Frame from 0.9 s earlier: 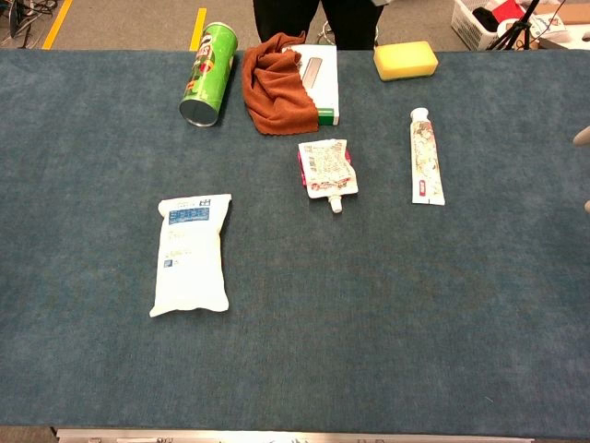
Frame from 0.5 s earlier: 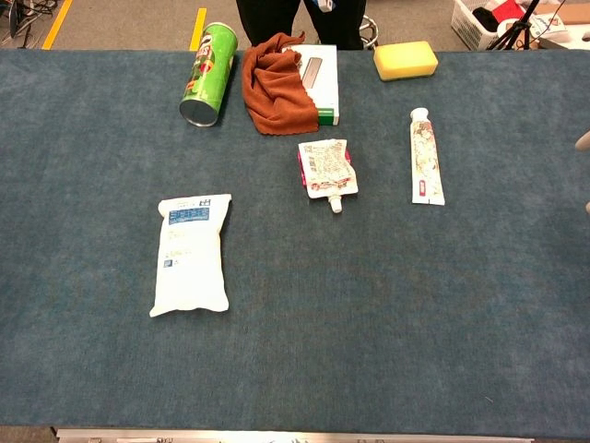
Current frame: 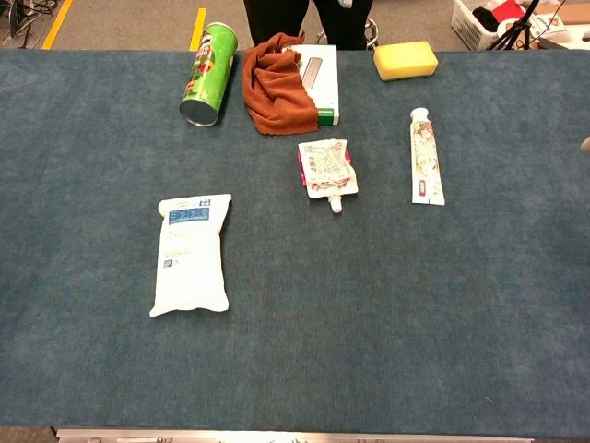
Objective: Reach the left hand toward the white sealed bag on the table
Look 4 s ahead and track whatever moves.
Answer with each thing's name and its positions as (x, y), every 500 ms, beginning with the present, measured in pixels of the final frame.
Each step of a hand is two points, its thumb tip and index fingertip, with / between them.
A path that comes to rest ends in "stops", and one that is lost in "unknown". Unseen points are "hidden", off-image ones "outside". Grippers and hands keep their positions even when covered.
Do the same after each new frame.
left robot hand: outside outside outside outside (20, 151)/(0, 115) (99, 183)/(22, 135) (102, 196)/(23, 141) stops

